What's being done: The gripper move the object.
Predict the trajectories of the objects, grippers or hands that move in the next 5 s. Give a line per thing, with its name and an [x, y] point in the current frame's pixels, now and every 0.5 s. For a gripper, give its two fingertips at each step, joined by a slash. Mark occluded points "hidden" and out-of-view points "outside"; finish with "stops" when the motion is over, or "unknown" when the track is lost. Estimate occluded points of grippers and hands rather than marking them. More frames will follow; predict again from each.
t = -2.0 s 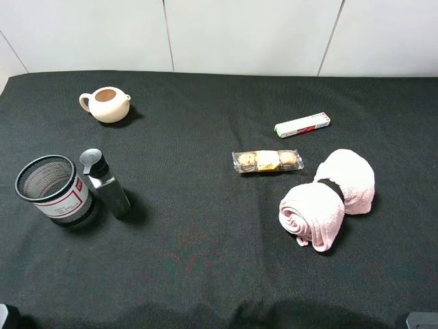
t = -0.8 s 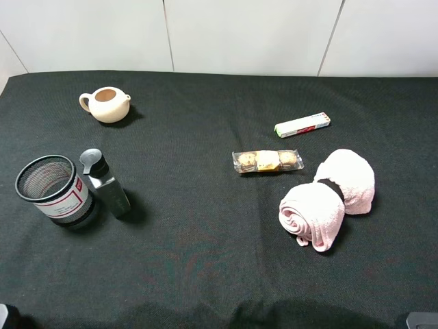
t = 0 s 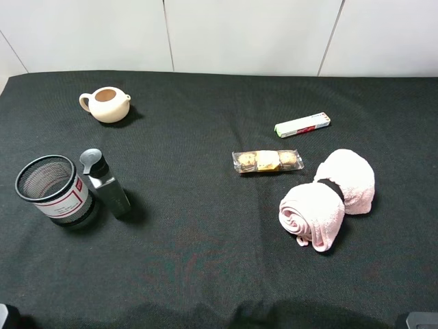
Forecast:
black gripper: outside outside outside outside [406, 43]/[405, 36] [354, 52]/[352, 45] [322, 62]/[321, 42] [316, 75]/[316, 31] [320, 85]/[309, 37] [325, 89]/[305, 43] [327, 86]/[303, 39]

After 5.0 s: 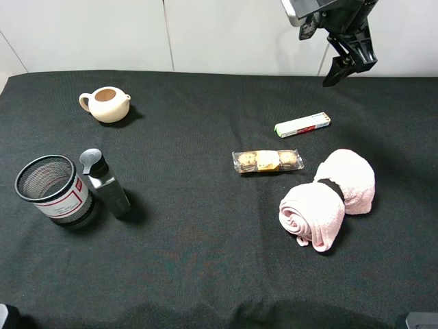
black gripper: [327, 86]/[303, 39] [328, 94]/[305, 51] [324, 97]/[302, 56] [319, 110]/[297, 73] [320, 117]/[299, 81] [320, 122]/[300, 89] [318, 128]/[298, 95] [318, 130]/[298, 98] [316, 133]/[296, 103] [314, 136]/[295, 108] [313, 139]/[295, 110]

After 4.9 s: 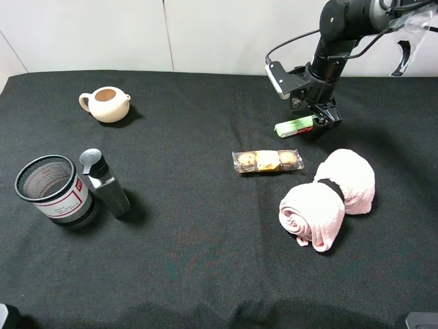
white and green candy box: [302, 125] [302, 125] [302, 125] [302, 125] [302, 125] [302, 125] [300, 124] [299, 123] [300, 122] [301, 121] [308, 112]
black gripper: [313, 138]/[295, 110] [313, 139]/[295, 110] [313, 141]/[295, 112] [311, 142]/[294, 114] [308, 139]/[295, 116] [305, 134]/[298, 119] [303, 131]/[298, 120] [302, 130]/[298, 120] [303, 129]/[300, 119] [305, 128]/[301, 117] [310, 119]/[307, 107]

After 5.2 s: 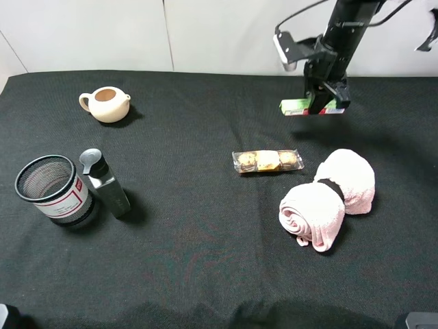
white and green candy box: [312, 106] [330, 67] [350, 29] [348, 17] [316, 23] [284, 30] [244, 32] [204, 38] [175, 48] [167, 67] [161, 89]
black gripper: [313, 114]/[310, 101] [329, 75]/[330, 61] [344, 38]/[353, 25] [337, 24]/[355, 17] [306, 30]/[324, 23] [274, 36]/[294, 28] [235, 36]/[253, 30] [194, 38]/[210, 34] [165, 48]/[180, 45] [160, 72]/[174, 68] [155, 93]/[168, 89]

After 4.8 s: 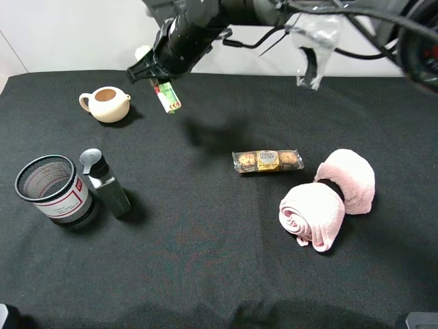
white and green candy box: [158, 80] [166, 105] [169, 114] [170, 114] [168, 112] [168, 123] stops
black gripper: [152, 83]/[165, 80] [161, 110]/[173, 105] [164, 120]/[176, 114] [164, 120]/[176, 114] [162, 117]/[174, 111] [155, 119]/[187, 102] [151, 123]/[199, 95] [151, 123]/[199, 96] [157, 134]/[206, 101] [172, 132]/[214, 100] [191, 115]/[227, 86]

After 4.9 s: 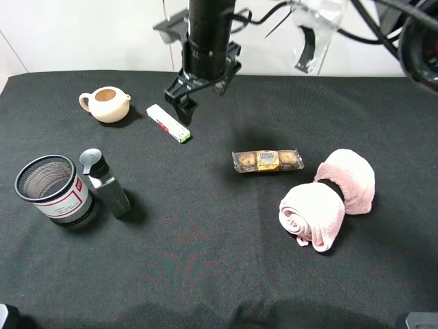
black gripper: [186, 124]/[221, 95] [205, 88]/[246, 60] [224, 51]/[270, 25] [277, 39]/[331, 17] [335, 49]/[395, 32] outside outside outside outside outside outside

